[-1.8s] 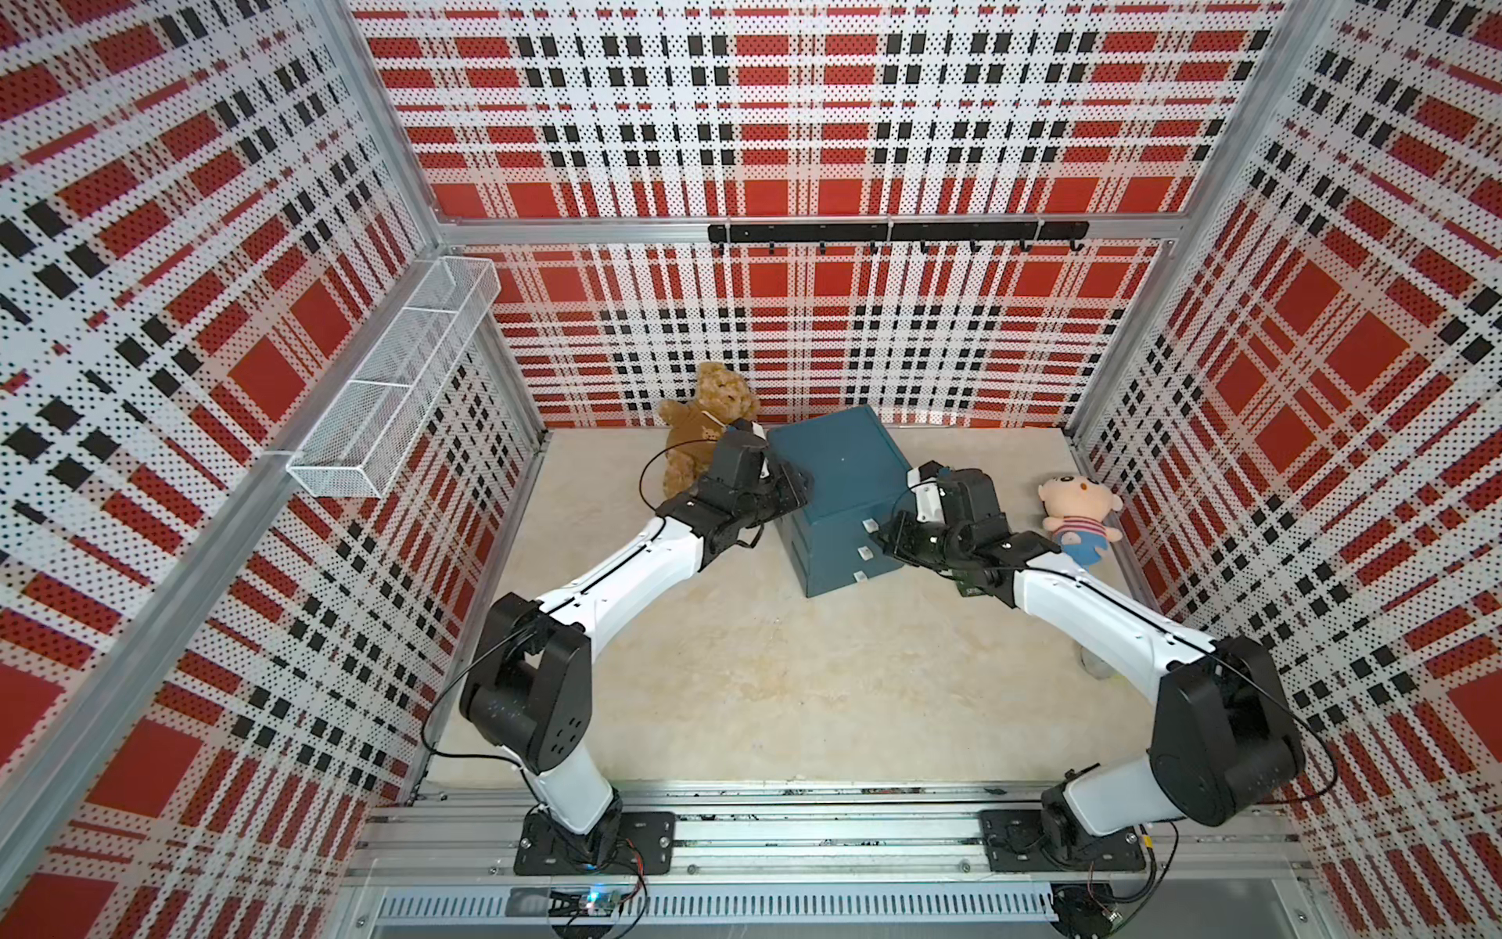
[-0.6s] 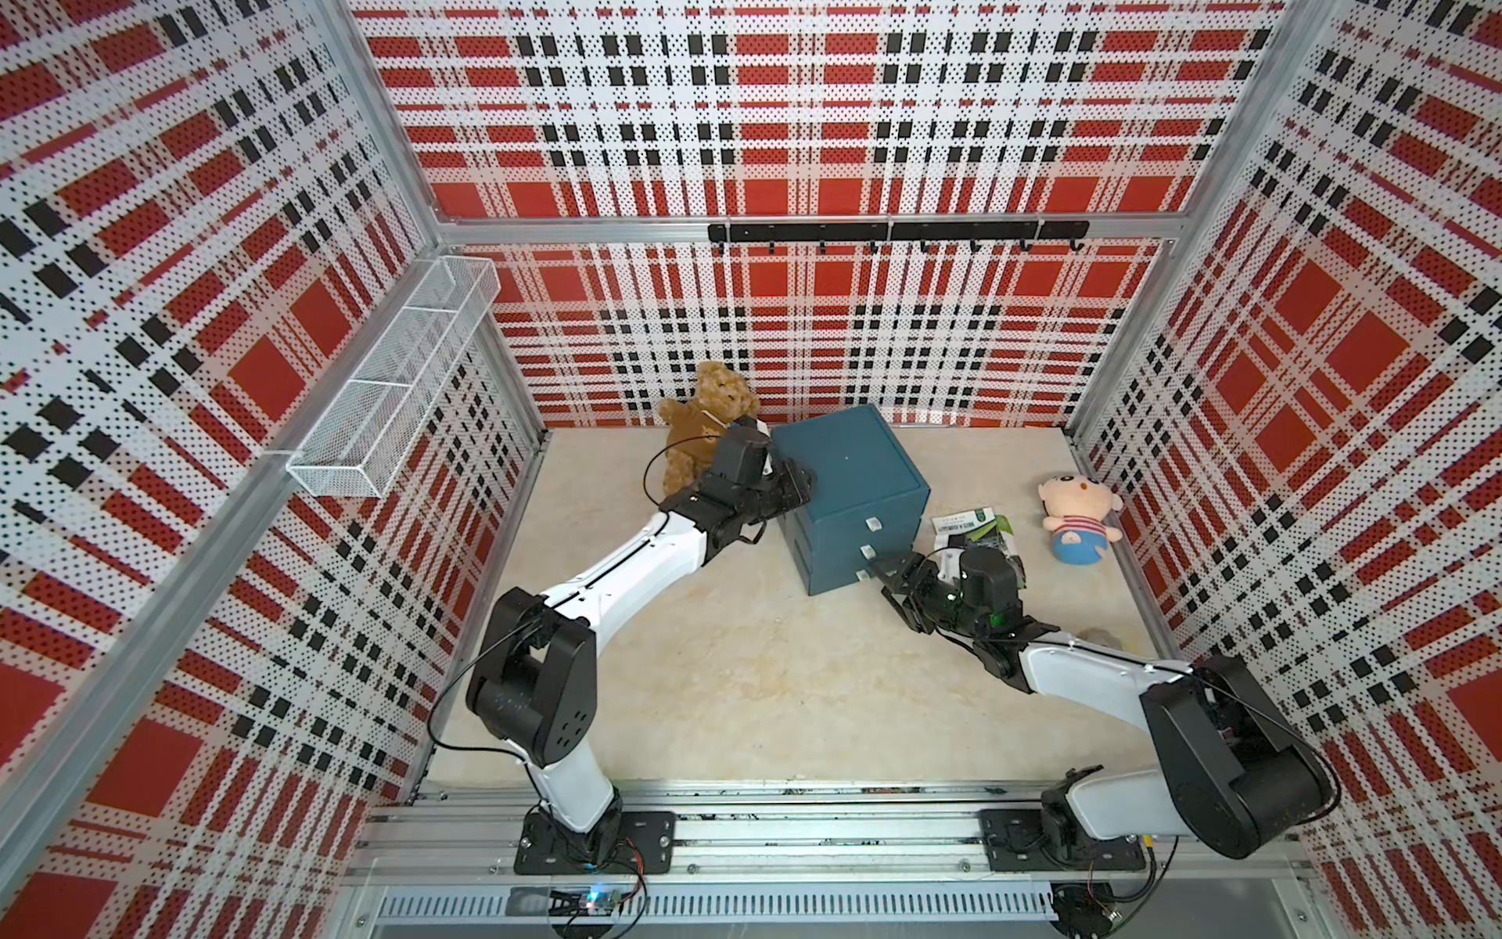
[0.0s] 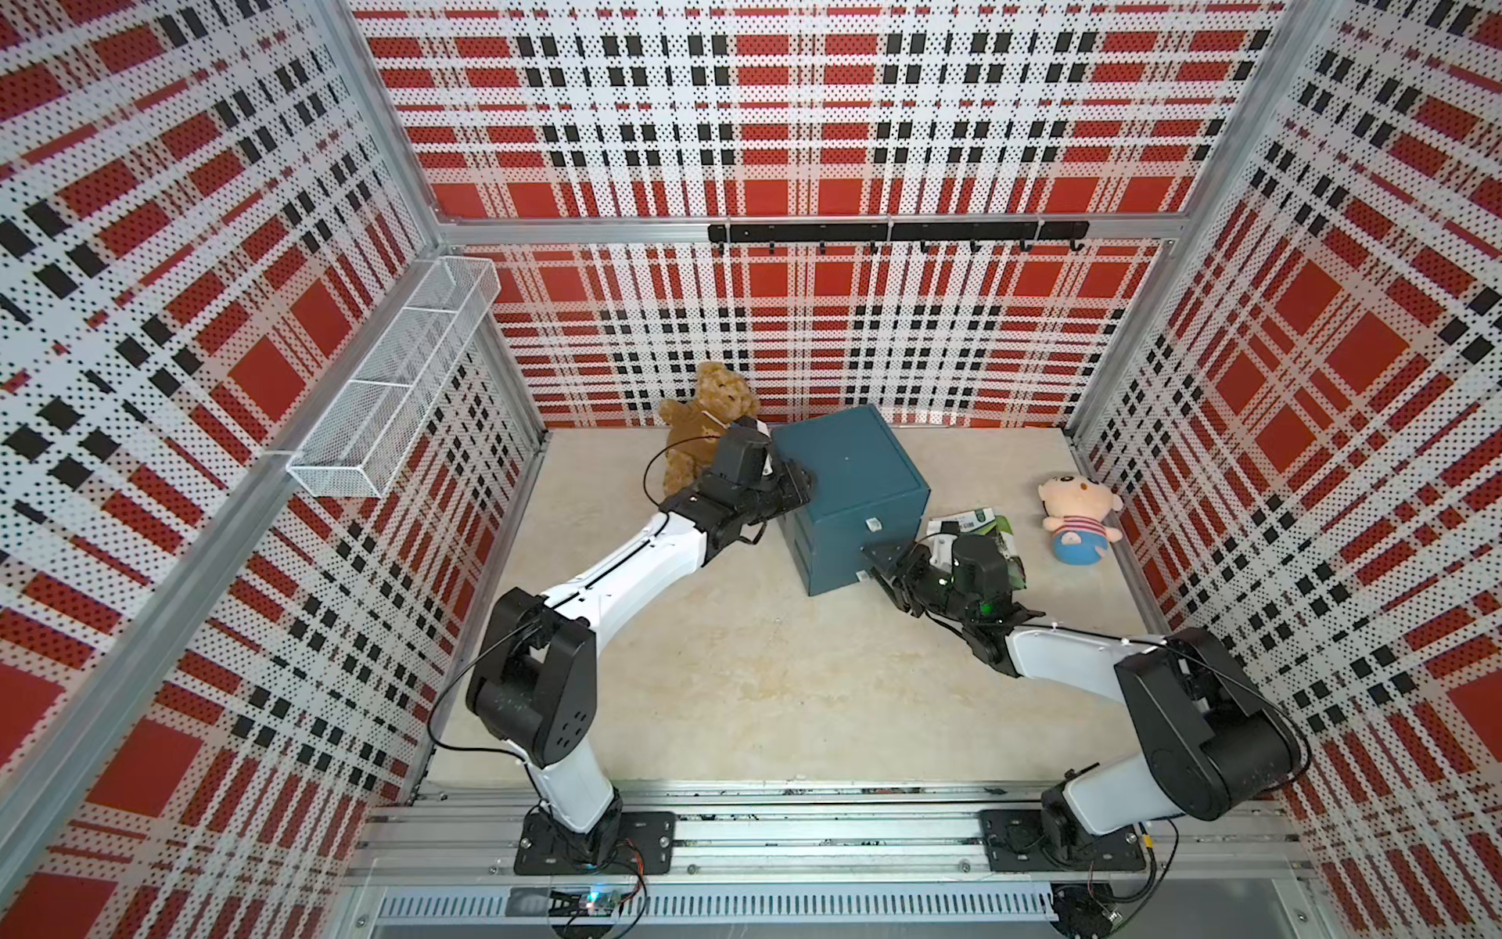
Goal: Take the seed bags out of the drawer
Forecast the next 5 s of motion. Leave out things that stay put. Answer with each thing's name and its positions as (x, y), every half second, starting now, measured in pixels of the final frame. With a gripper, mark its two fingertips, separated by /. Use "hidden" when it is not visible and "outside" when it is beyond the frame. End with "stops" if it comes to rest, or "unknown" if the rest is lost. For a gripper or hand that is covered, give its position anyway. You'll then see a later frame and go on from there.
teal drawer: (854, 526) (856, 525) (859, 527) (869, 545) (879, 558) (885, 567) stops
orange flower seed bag: hidden hidden hidden (867, 542) (876, 554) stops
robot's right gripper: (863, 551)/(871, 571) (857, 544)/(862, 556) (860, 556)/(861, 558) (879, 578)/(880, 581) (892, 602)/(894, 605) (902, 612)/(903, 614) (908, 622)/(909, 624) (917, 618)/(941, 640) (930, 548)/(974, 564) (874, 566)/(928, 558) (874, 586)/(921, 573)

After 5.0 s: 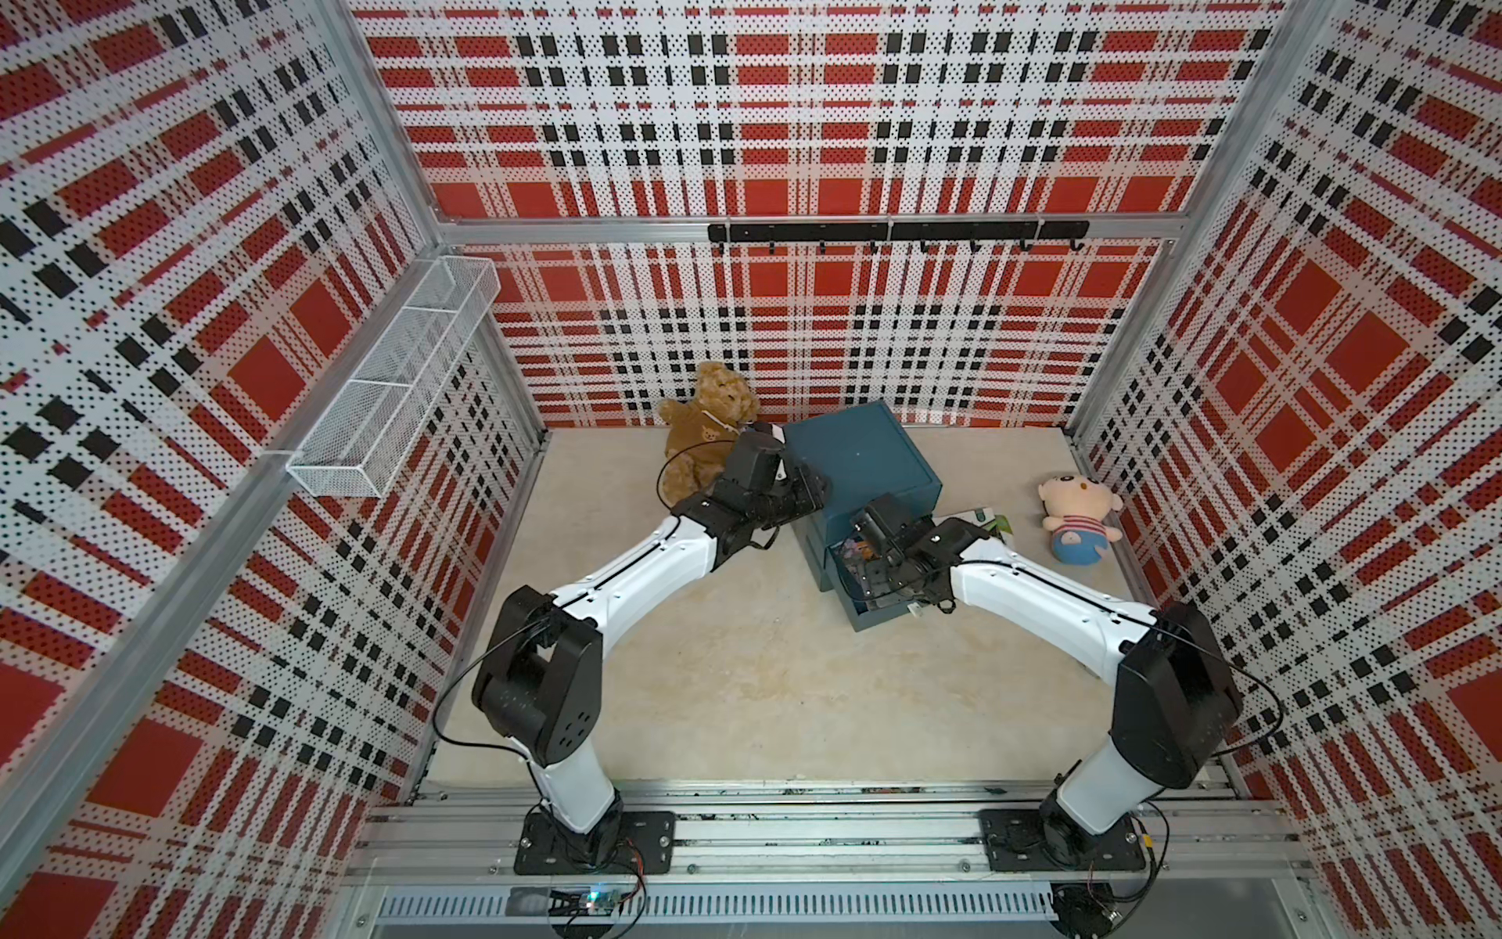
orange flower seed bag: (882, 563) hidden hidden hidden hidden (943, 531) (1010, 555) (1008, 595) stops
robot's right gripper: (874, 586)/(921, 573) (880, 567)/(905, 561) (891, 553)/(894, 553) (886, 530)/(889, 529) (904, 536)/(907, 535) (952, 549)/(956, 548) (1006, 517)/(1010, 516) (1013, 501)/(1016, 501) (937, 506)/(949, 506) (887, 547)/(921, 544) (881, 536)/(924, 532)

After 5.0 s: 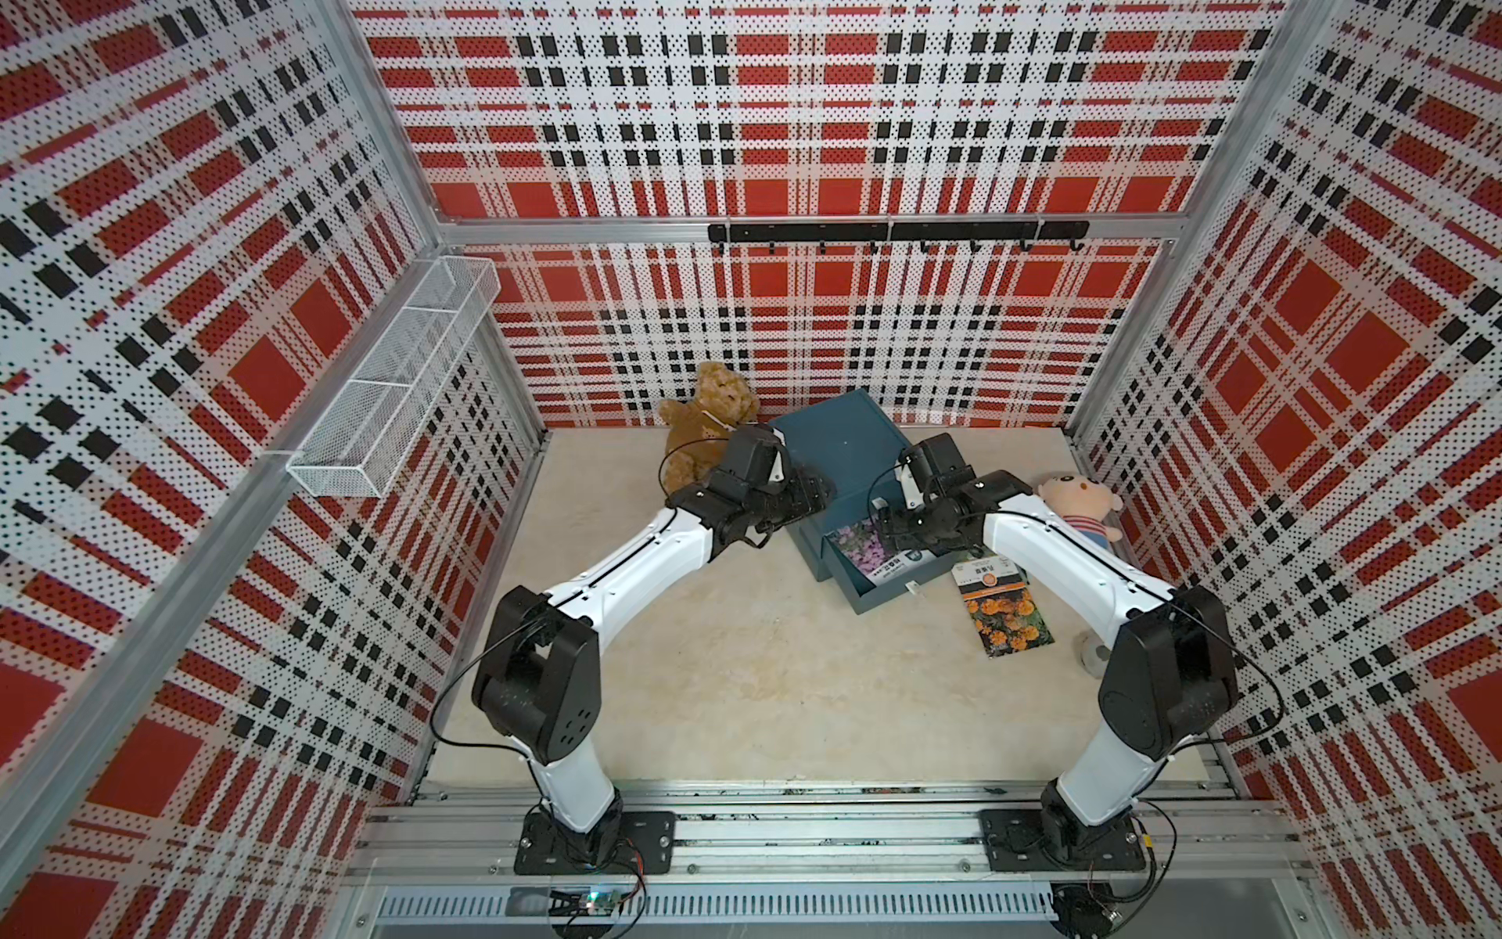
robot's right gripper: (881, 536)/(924, 532) (875, 528)/(922, 525) (884, 541)/(925, 541) (897, 550)/(923, 550) (903, 558)/(924, 557) (899, 555)/(932, 554) (884, 545)/(930, 544) (876, 531)/(919, 532) (905, 514)/(941, 526) (912, 577)/(926, 602) (911, 569)/(919, 591)

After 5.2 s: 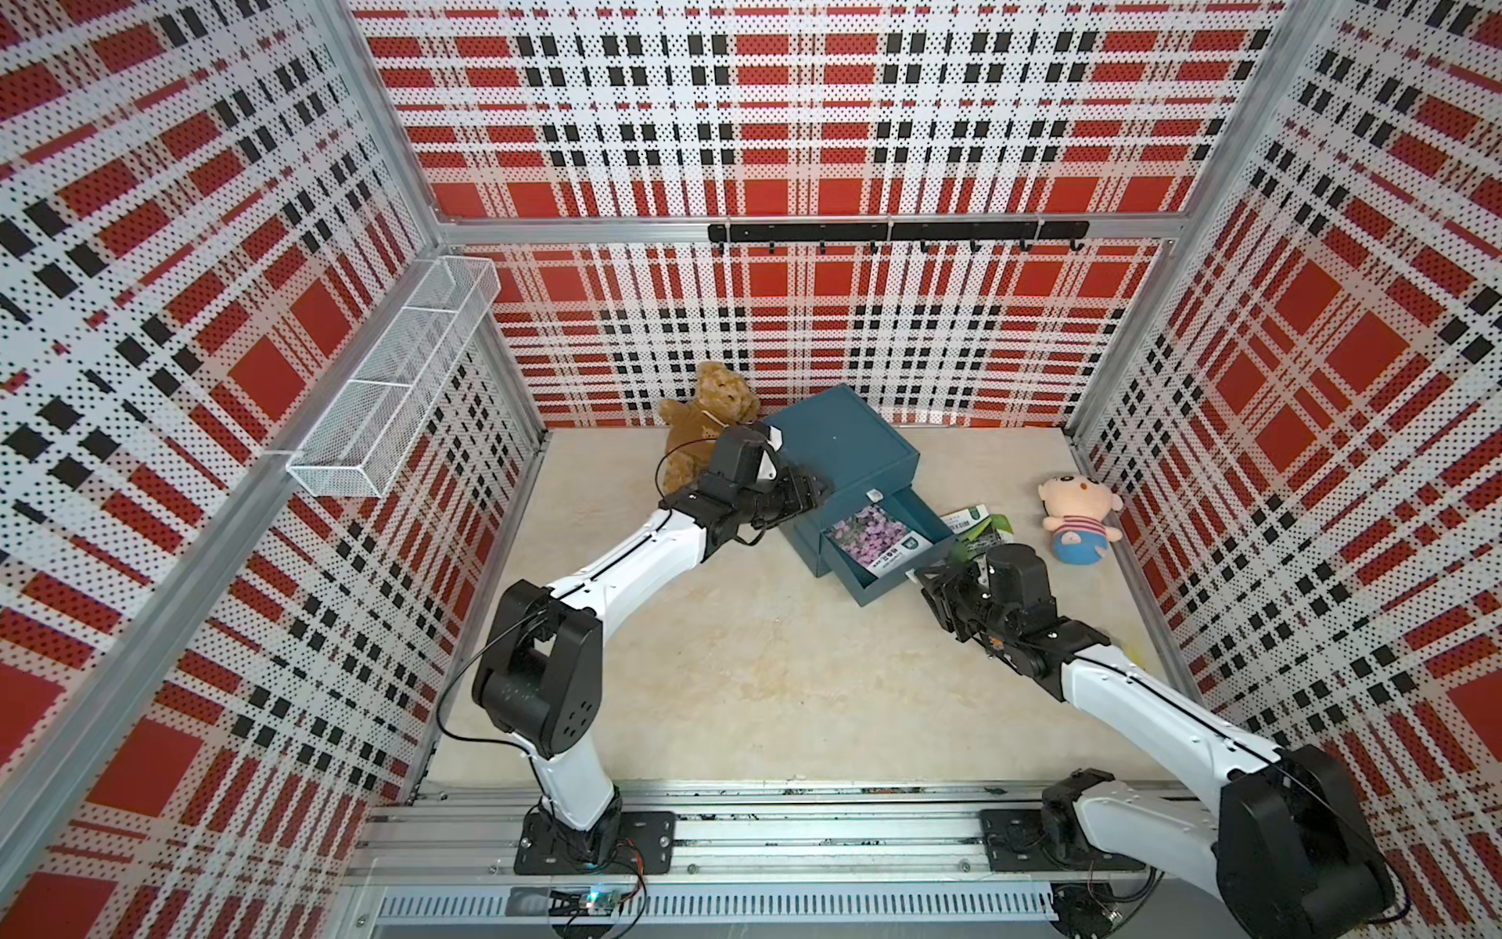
robot's right gripper: (918, 572)/(924, 591) (915, 573)/(919, 584) (925, 582)/(926, 585) (921, 582)/(930, 606) (954, 571)/(974, 599) (917, 481)/(944, 486) (886, 524)/(916, 522) (884, 523)/(922, 515) (892, 544)/(927, 538) (882, 541)/(925, 535) (891, 546)/(905, 544)

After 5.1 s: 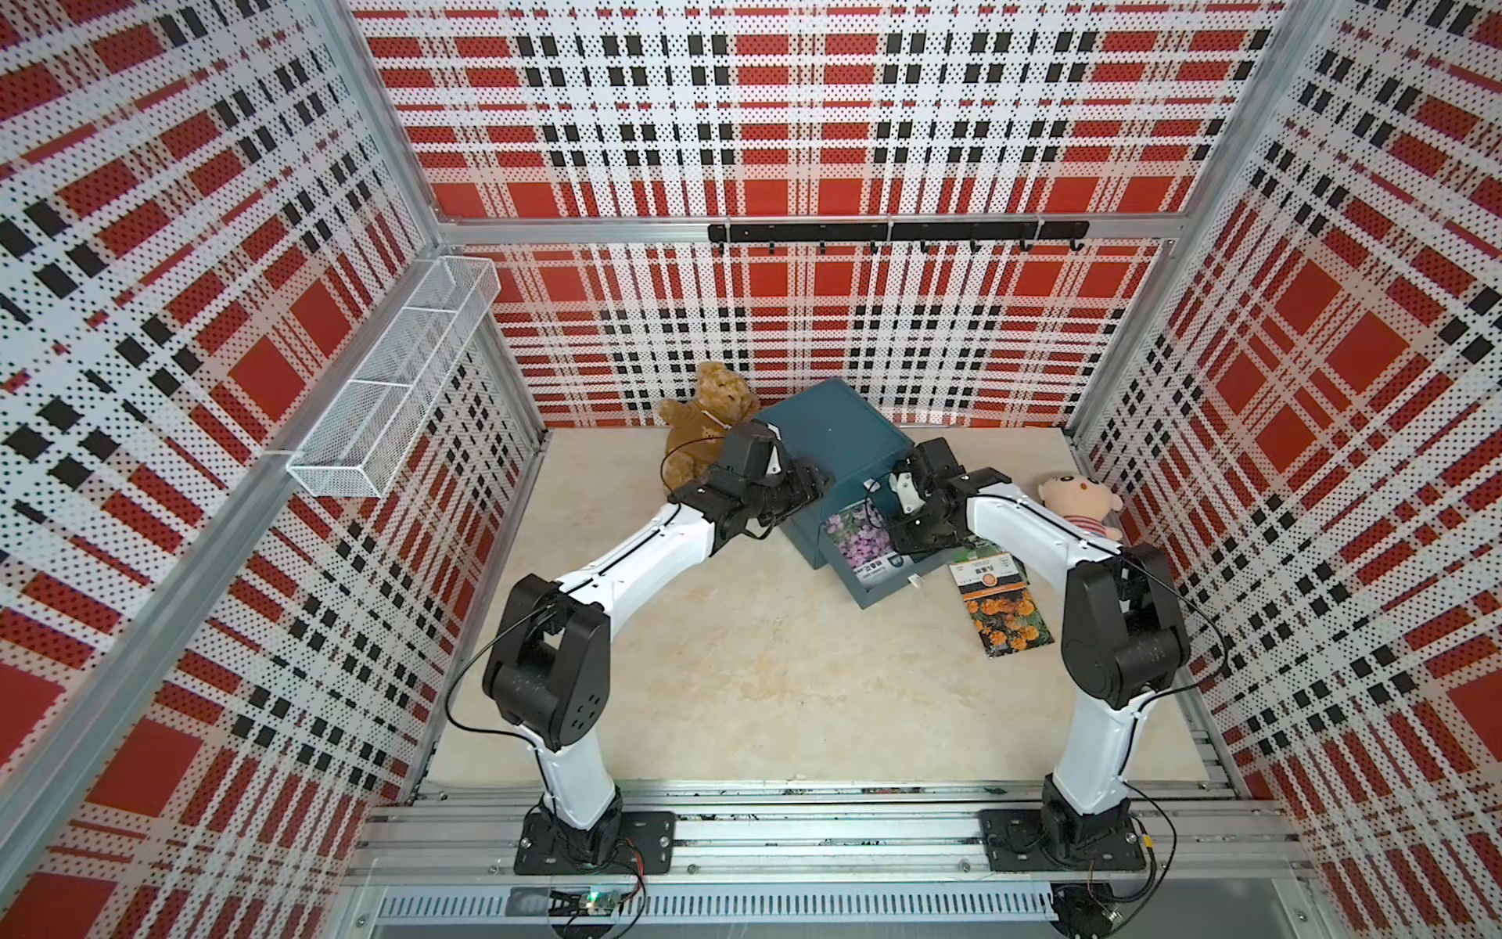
purple flower seed bag: (866, 542) (864, 542) (866, 543) (867, 543) (865, 540) (864, 538) (919, 537) (974, 536) (1011, 562) (1008, 599) (1012, 588)
robot's right gripper: (890, 546)/(901, 545) (882, 531)/(884, 532) (876, 527)/(903, 534) (872, 527)/(893, 531) (867, 529)/(873, 531) (869, 525)/(870, 526) (895, 518)/(897, 520) (949, 519)/(951, 520) (1039, 562)/(1041, 564) (1027, 595)/(1030, 596) (1035, 579)/(1037, 580)

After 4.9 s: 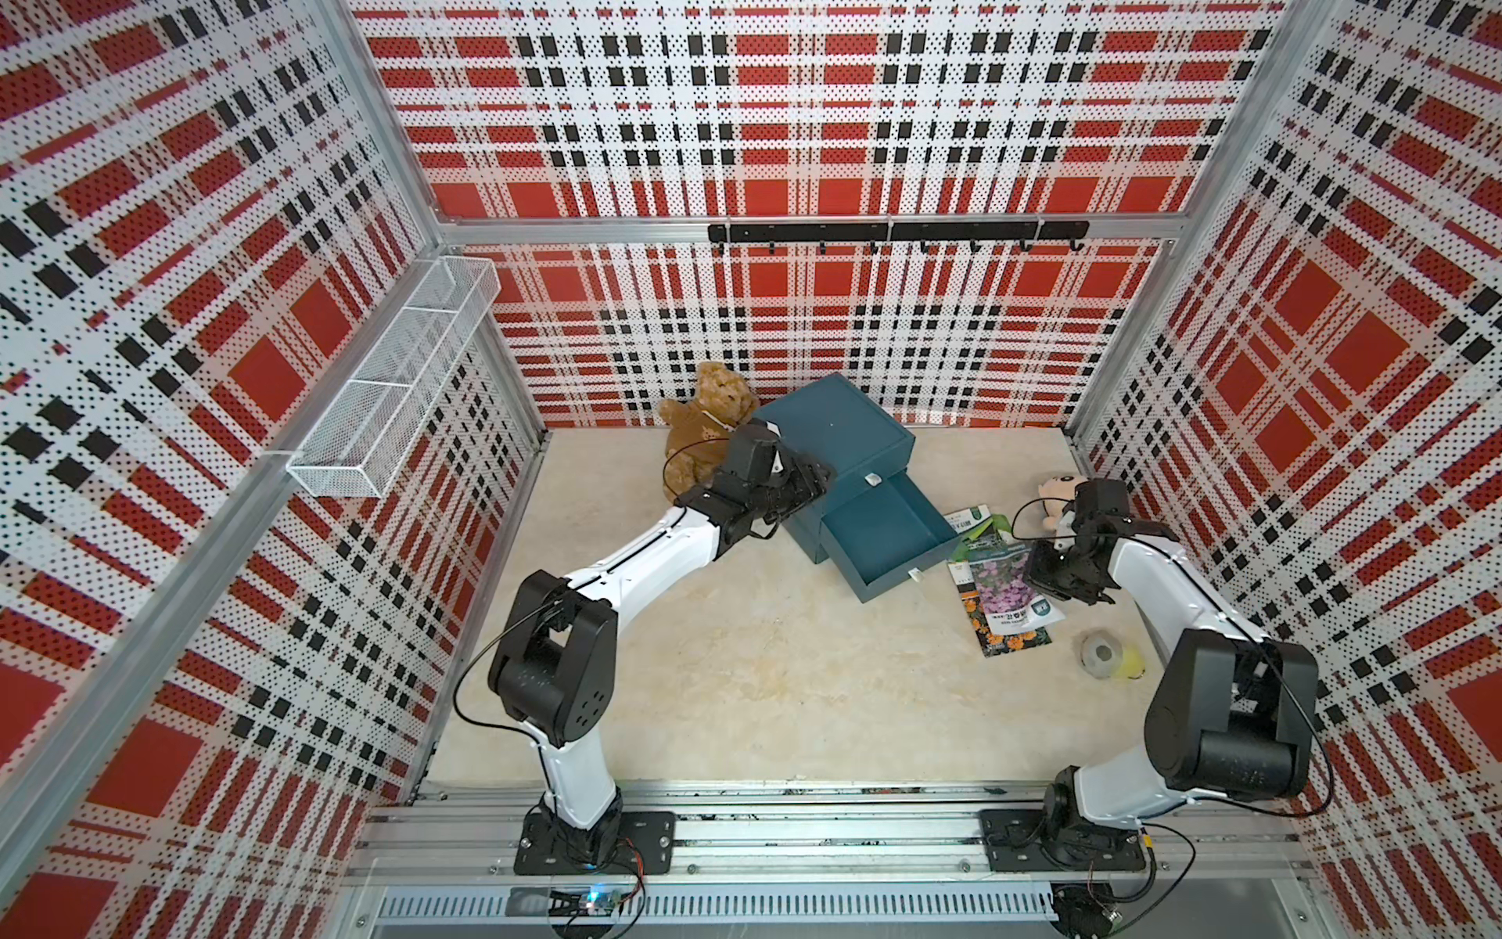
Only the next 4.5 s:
teal drawer: (889, 535) (889, 535) (889, 535) (889, 535) (889, 534) (885, 531) (861, 507) (850, 500) (836, 493) (834, 495)
purple flower seed bag: (1011, 589) (1006, 583) (967, 575) (941, 563) (931, 561) stops
robot's right gripper: (1033, 583)/(1035, 584) (1037, 575)/(1039, 576) (1034, 569)/(1037, 570) (1012, 537)/(1060, 565) (946, 597)/(947, 599) (926, 556)/(927, 558) (888, 527)/(890, 529) (875, 520)/(877, 522) (863, 497)/(863, 499) (924, 463)/(925, 465)

